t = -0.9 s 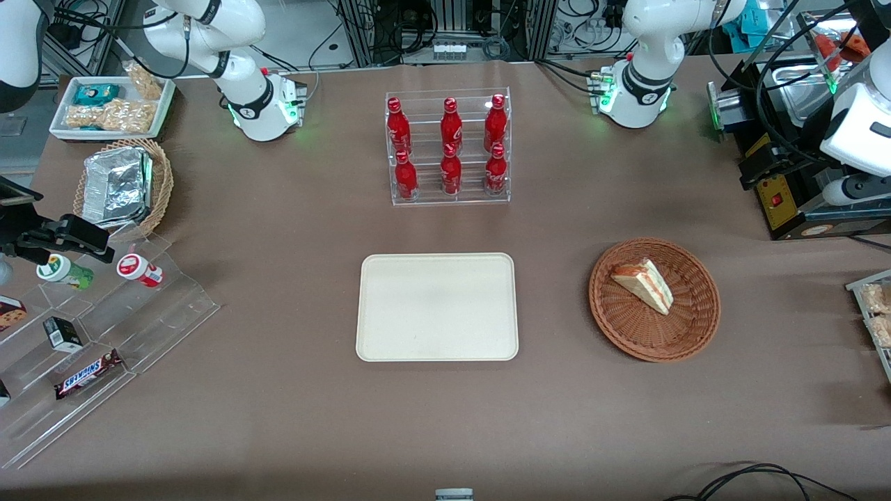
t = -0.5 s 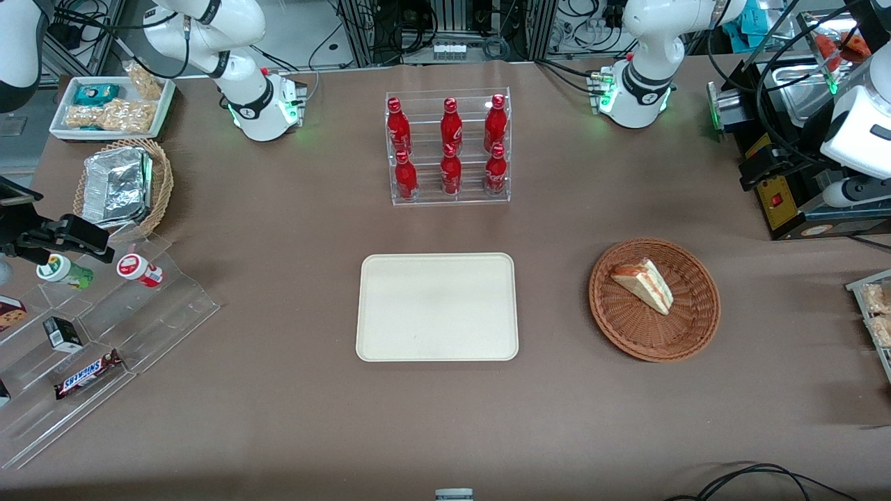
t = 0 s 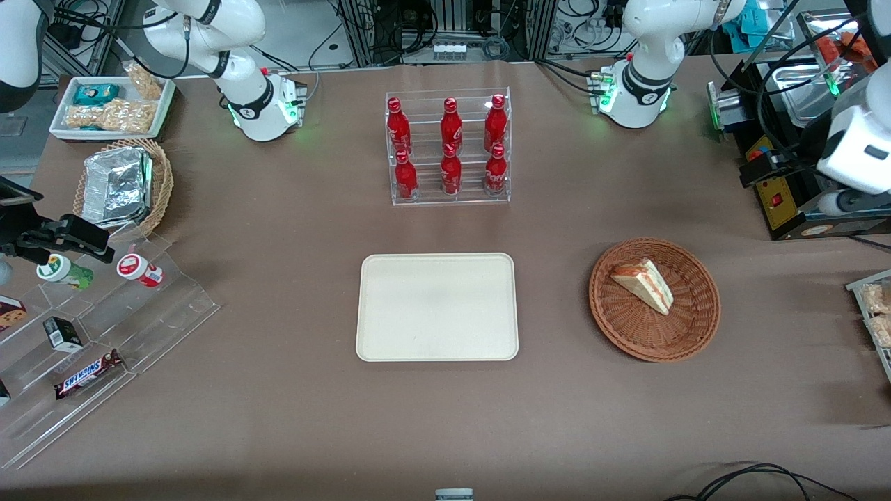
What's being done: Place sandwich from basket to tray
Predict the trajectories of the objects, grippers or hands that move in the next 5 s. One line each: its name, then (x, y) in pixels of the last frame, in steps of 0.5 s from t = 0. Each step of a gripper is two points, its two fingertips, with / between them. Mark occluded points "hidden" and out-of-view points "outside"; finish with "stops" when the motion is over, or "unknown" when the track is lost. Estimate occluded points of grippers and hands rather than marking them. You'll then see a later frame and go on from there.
triangular sandwich: (643, 285) (643, 285) (643, 285) (643, 285) (643, 285) (642, 284) (639, 286) (637, 291) (620, 292) (547, 285) (479, 289)
gripper: (744, 182)/(800, 166) (709, 229)/(751, 206) (692, 290)/(715, 258) (677, 312)/(691, 278) (665, 314)/(678, 280) (652, 307)/(666, 275) (627, 300)/(637, 269) (633, 292)/(635, 283) (623, 287)/(625, 282) (538, 265)/(543, 261) (458, 257)/(464, 255)

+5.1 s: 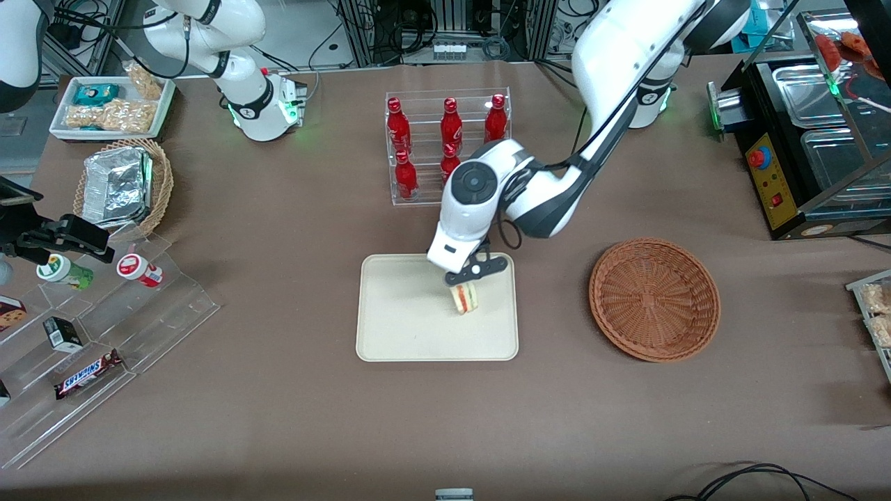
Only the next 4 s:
triangular sandwich: (464, 291) (449, 301) stops
gripper: (451, 264)/(459, 262) (439, 278)/(455, 278) (426, 279)/(462, 278) (501, 255)/(546, 247) (654, 206)/(704, 200) (740, 185)/(791, 177) (766, 188)/(820, 177) (749, 154)/(804, 143) (743, 161)/(800, 151)

